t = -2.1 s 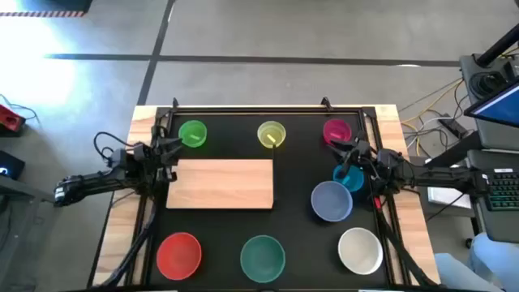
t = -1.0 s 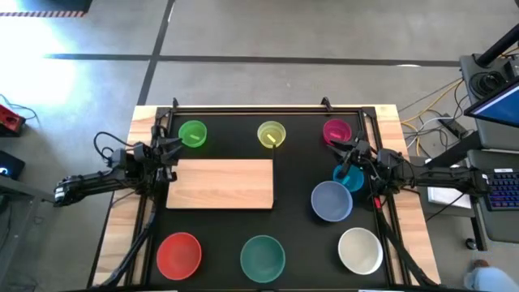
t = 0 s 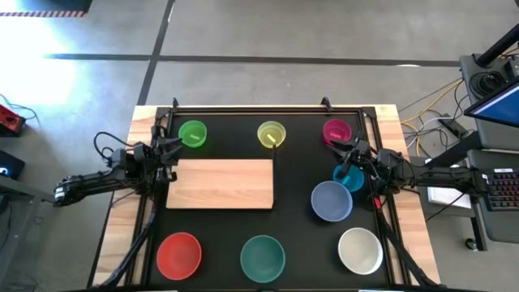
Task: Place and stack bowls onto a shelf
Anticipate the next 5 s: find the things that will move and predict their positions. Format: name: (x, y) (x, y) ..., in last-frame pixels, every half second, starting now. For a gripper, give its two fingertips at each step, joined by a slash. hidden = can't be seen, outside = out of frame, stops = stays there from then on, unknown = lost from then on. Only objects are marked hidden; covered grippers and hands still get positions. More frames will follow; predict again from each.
left gripper: (182, 139)/(184, 145) (182, 139)/(184, 145) (182, 139)/(184, 145) (182, 139)/(184, 145) (182, 139)/(184, 145) (182, 139)/(184, 145) (182, 139)/(184, 145) (185, 138)/(186, 145) (183, 128)/(187, 135) (176, 114)/(180, 120) (179, 124)/(182, 131)

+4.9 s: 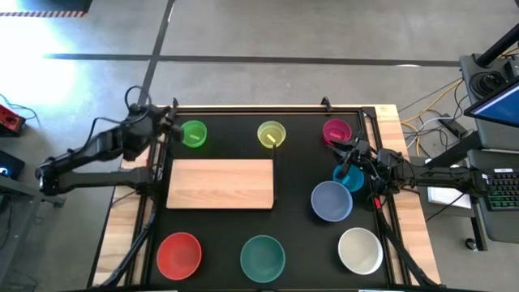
small green translucent bowl: (192, 134) (192, 134) (192, 134) (192, 134) (192, 134) (195, 133) (199, 132) (203, 130) (207, 154) (196, 173) (191, 181)
left gripper: (178, 124)/(182, 131) (185, 127)/(187, 134) (192, 130)/(195, 141) (191, 129)/(195, 140) (190, 128)/(196, 140) (192, 127)/(198, 139) (195, 127)/(200, 137) (198, 127)/(202, 136) (200, 153)/(201, 161) (191, 173)/(189, 181) (187, 180)/(183, 188)

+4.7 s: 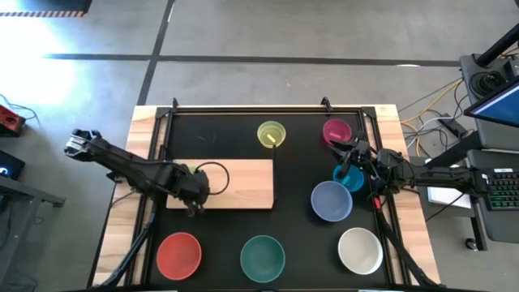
left gripper: (187, 180)/(183, 187) (187, 180)/(183, 189) (188, 180)/(182, 190) (193, 171)/(185, 188) (194, 164)/(185, 182) (191, 161)/(183, 178) (191, 160)/(183, 177) (188, 159)/(180, 176) (184, 157)/(176, 174) (179, 155)/(170, 172) (172, 153)/(164, 170)
right gripper: (330, 140)/(327, 145) (330, 140)/(327, 145) (330, 140)/(327, 145) (330, 140)/(327, 145) (330, 140)/(327, 145) (331, 139)/(328, 145) (332, 142)/(330, 148) (335, 152)/(333, 158) (339, 159)/(338, 168) (343, 163)/(342, 172) (346, 165)/(345, 173)

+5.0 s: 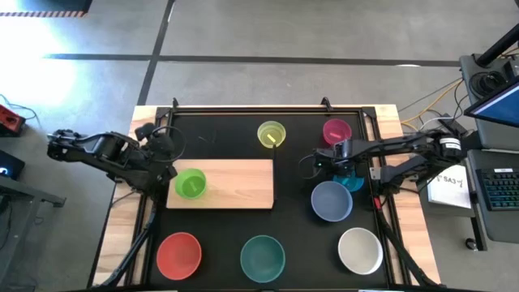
small cyan translucent bowl: (349, 178) (342, 168) (336, 159) (292, 142) (263, 158) (247, 182) (244, 187) (245, 195) (245, 198) (246, 200) (248, 191)
left gripper: (172, 153)/(164, 170) (171, 153)/(163, 169) (170, 152)/(162, 168) (175, 150)/(169, 167) (191, 158)/(188, 173) (213, 172)/(211, 181) (223, 179)/(221, 188) (231, 191)/(228, 200) (233, 201)/(231, 209) (233, 210)/(233, 215) (236, 202)/(236, 205)
right gripper: (346, 165)/(345, 173) (342, 158)/(341, 164) (338, 151)/(337, 156) (297, 136)/(297, 141) (272, 154)/(274, 160) (258, 183)/(262, 189) (258, 188)/(261, 195) (259, 194)/(263, 202) (259, 196)/(264, 204) (259, 197)/(264, 204) (257, 189)/(262, 195)

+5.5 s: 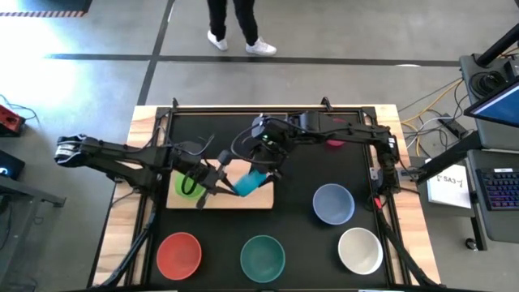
small cyan translucent bowl: (250, 182) (250, 179) (251, 177) (249, 173) (247, 171) (247, 169) (226, 163) (206, 157) (190, 169) (189, 174) (189, 177)
left gripper: (238, 194)/(238, 195) (238, 191)/(238, 192) (238, 187)/(238, 189) (240, 183)/(240, 186) (240, 182)/(240, 185) (240, 182)/(240, 184) (223, 175)/(223, 177) (205, 167)/(205, 170) (190, 178)/(190, 180) (189, 183)/(189, 186) (189, 186)/(189, 188)
right gripper: (255, 180)/(260, 186) (255, 178)/(259, 184) (254, 176)/(259, 182) (251, 173)/(257, 180) (246, 165)/(258, 183) (246, 161)/(260, 178) (253, 156)/(266, 172) (261, 151)/(272, 166) (267, 148)/(275, 164) (271, 146)/(277, 163) (271, 144)/(277, 160)

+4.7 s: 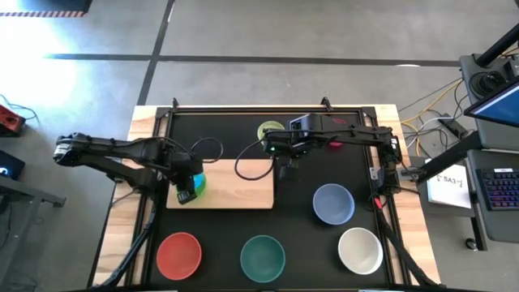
right gripper: (271, 146)/(277, 162) (271, 143)/(277, 159) (272, 140)/(277, 155) (272, 136)/(277, 152) stops

